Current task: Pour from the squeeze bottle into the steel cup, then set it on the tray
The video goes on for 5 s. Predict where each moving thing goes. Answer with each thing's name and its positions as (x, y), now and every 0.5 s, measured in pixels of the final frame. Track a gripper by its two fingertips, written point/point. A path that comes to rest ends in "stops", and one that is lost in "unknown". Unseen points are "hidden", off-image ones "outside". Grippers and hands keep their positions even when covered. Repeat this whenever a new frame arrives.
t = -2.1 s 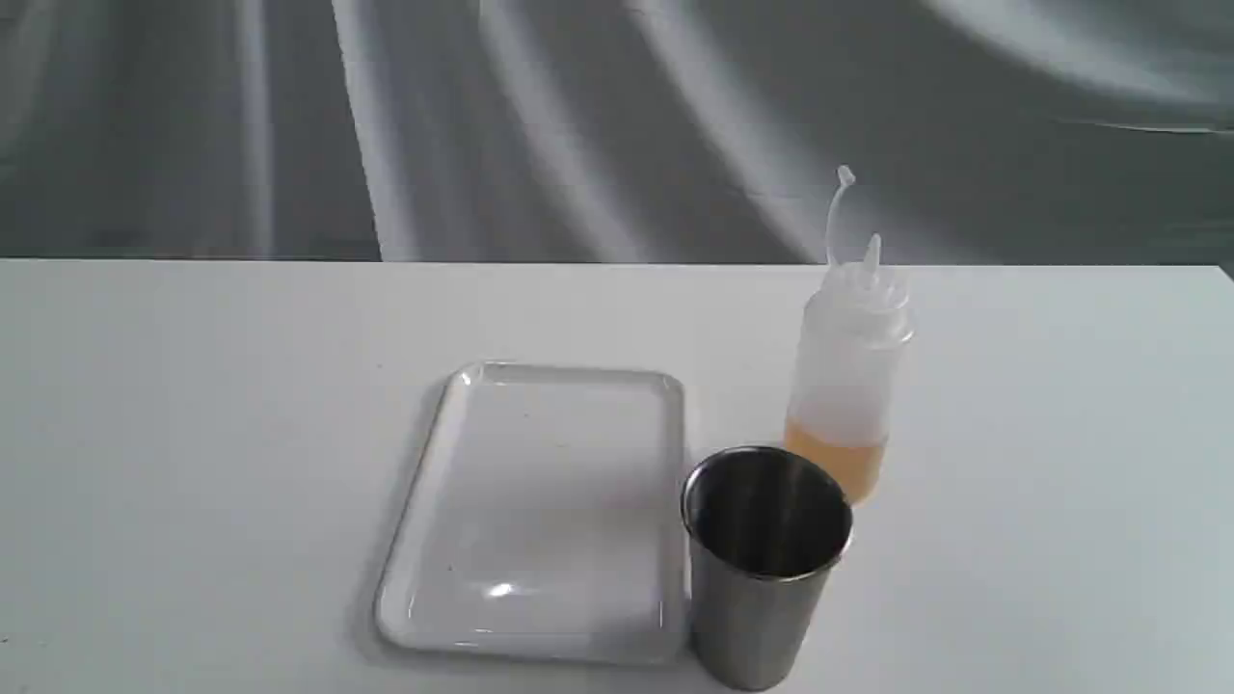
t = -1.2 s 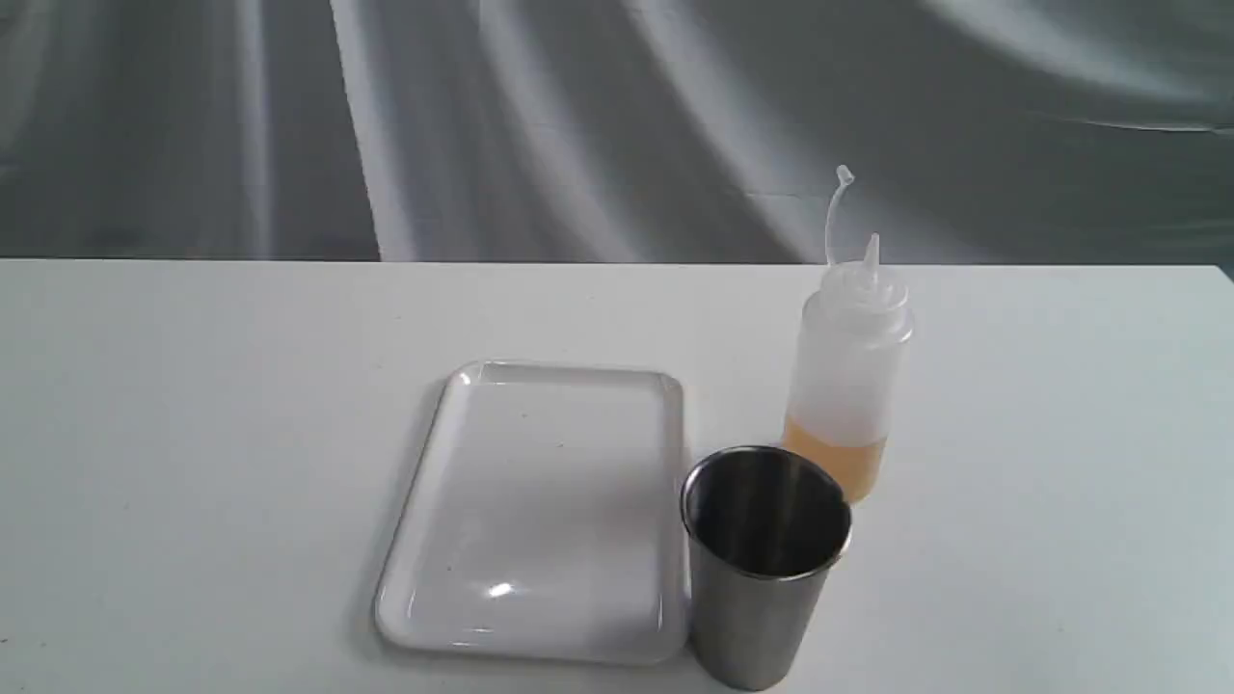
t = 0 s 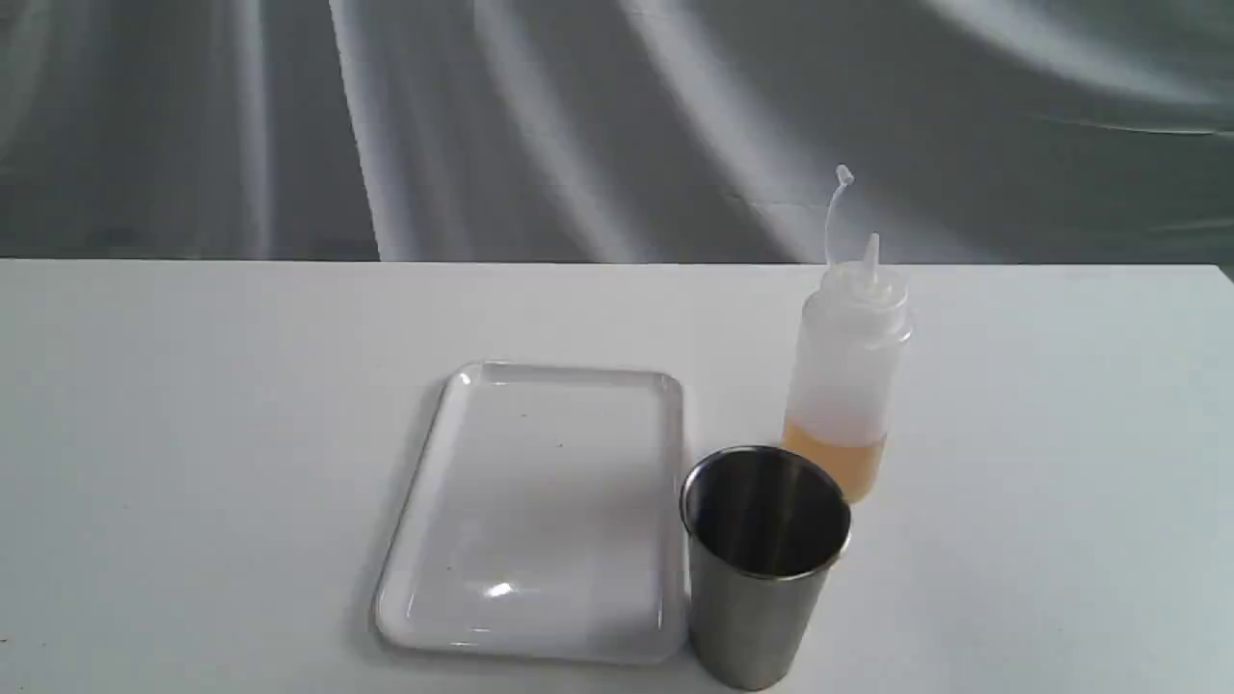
robot's right gripper: outside outside outside outside (1172, 1)/(1172, 1) (1087, 112)/(1087, 112) (1094, 131)/(1094, 131) (1030, 211)/(1030, 211) (1025, 384)/(1025, 384) (942, 435)/(1039, 389) (929, 459)/(1038, 407)

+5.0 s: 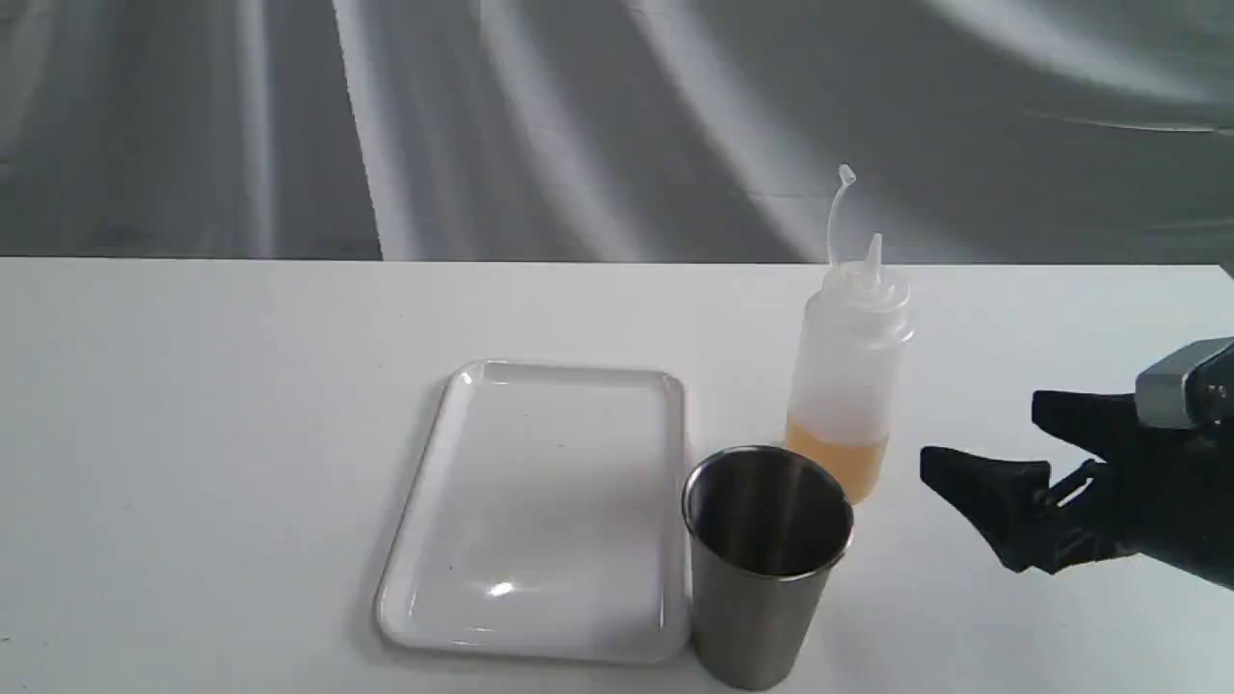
translucent squeeze bottle with amber liquid: (848, 384) (848, 384) (848, 384) (848, 384) (848, 382) (844, 372) (914, 298) (1033, 181) (1121, 283) (1108, 415) (1098, 435)
robot's right gripper: (929, 459)/(1038, 407) (898, 423)/(997, 361) (844, 448)/(931, 377) (801, 431)/(883, 356) (764, 409)/(846, 338) (778, 393)/(832, 348) (825, 286)/(890, 241) (951, 198)/(1040, 134) (1063, 342)/(1160, 252) (1062, 487)/(1131, 377) (1083, 524)/(1134, 410)

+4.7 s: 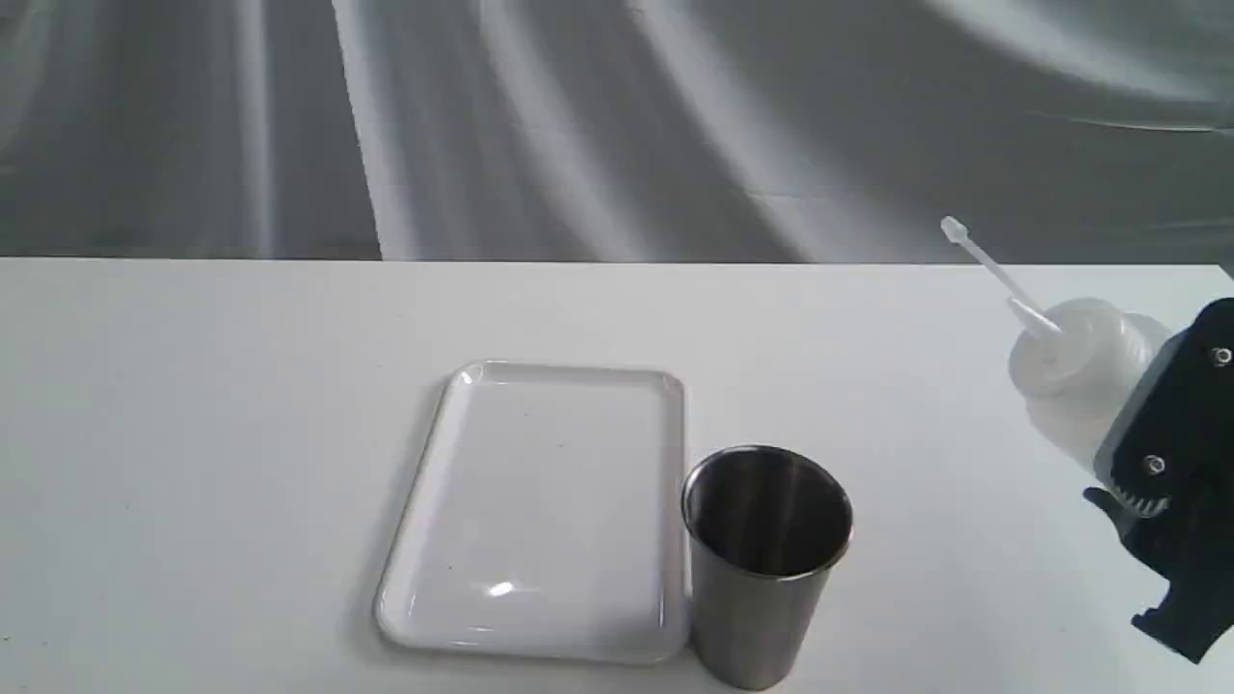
translucent squeeze bottle with amber liquid: (1126, 416) (1080, 447) (1068, 426) (1056, 404) (1049, 391) (1037, 391) (999, 386) (984, 377) (971, 369) stops
robot's right gripper: (1101, 490)/(1171, 380) (1075, 528)/(1124, 415) (1048, 493)/(1095, 380) (1051, 462)/(1096, 348) (1050, 462)/(1095, 348) (1063, 456)/(1084, 336) (1030, 438)/(1030, 321) (1034, 443)/(1004, 331) (1026, 398)/(989, 288) stops

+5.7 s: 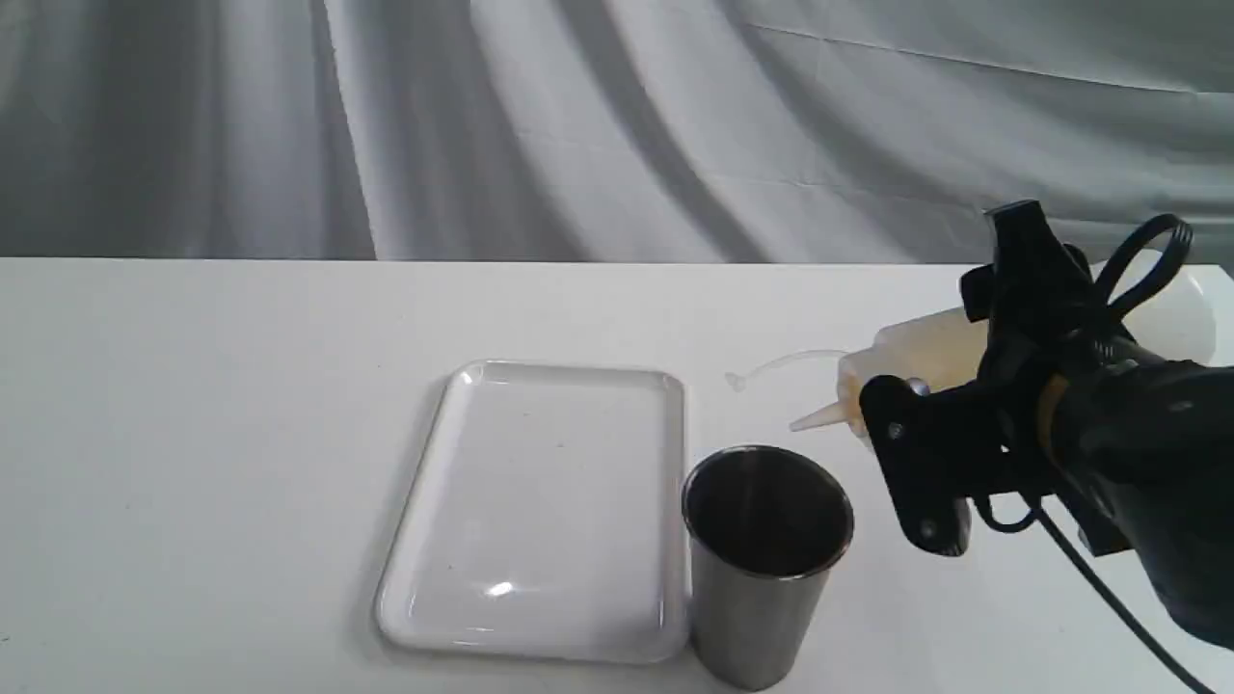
translucent squeeze bottle with amber liquid: (972, 368) (979, 397) (979, 407) (1059, 326) (1052, 280) (1084, 230) (1008, 186) (851, 153) (704, 125) (521, 212) (476, 318)
robot's right gripper: (1024, 397)/(992, 286) (1026, 446)/(1013, 330) (999, 467)/(1022, 353) (1042, 396)/(1139, 304) (1014, 288)/(1156, 230) (976, 246)/(1119, 197) (877, 123)/(1005, 106) (684, 183)/(795, 127) (600, 111)/(714, 71) (425, 256)/(546, 197) (408, 332)/(540, 279)

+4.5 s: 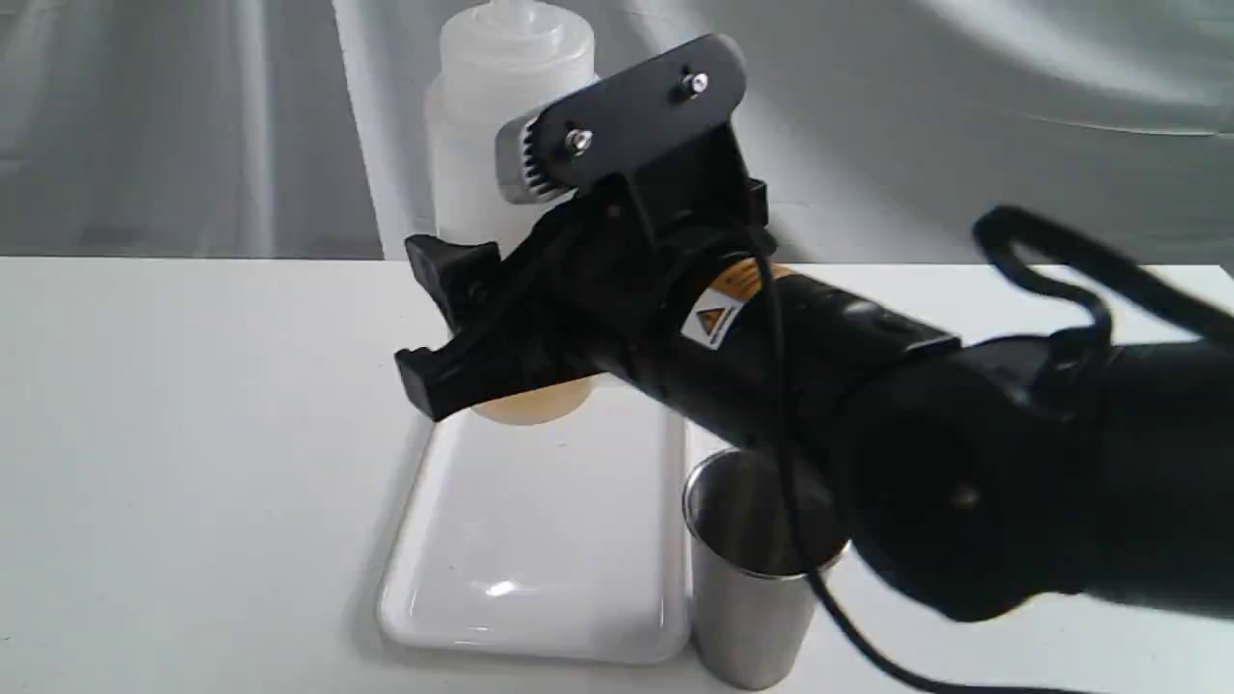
translucent squeeze bottle with amber liquid: (521, 212) (476, 318) (469, 347) (446, 376) (424, 405) (443, 399) (454, 411) (464, 422) (473, 431) stops
robot's right gripper: (425, 256)/(546, 197) (408, 332)/(540, 279) (384, 331)/(522, 320) (363, 358)/(492, 349) (375, 379)/(491, 371) (408, 371)/(516, 369) (433, 378)/(537, 379) (438, 405)/(537, 399) (450, 409)/(546, 401) stops

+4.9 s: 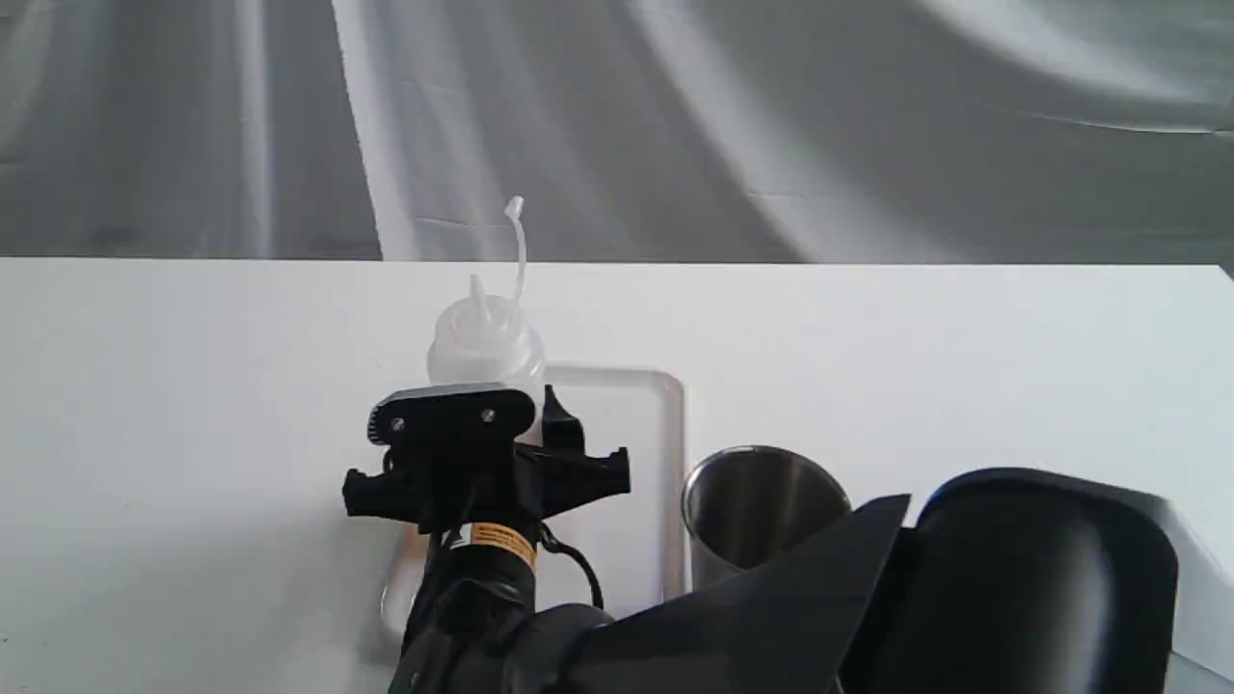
translucent squeeze bottle with amber liquid: (478, 424) (486, 424) (494, 423) (499, 414) (503, 407) (503, 407) (503, 407) (503, 407) hidden (503, 407) (503, 407)
robot's right gripper: (452, 409)/(548, 401) (454, 409)/(550, 401) (472, 404)/(568, 401) (471, 403)/(568, 401) (428, 395)/(577, 383) (438, 374)/(589, 361) (422, 309)/(583, 296) (409, 219)/(587, 207) (403, 13)/outside outside outside

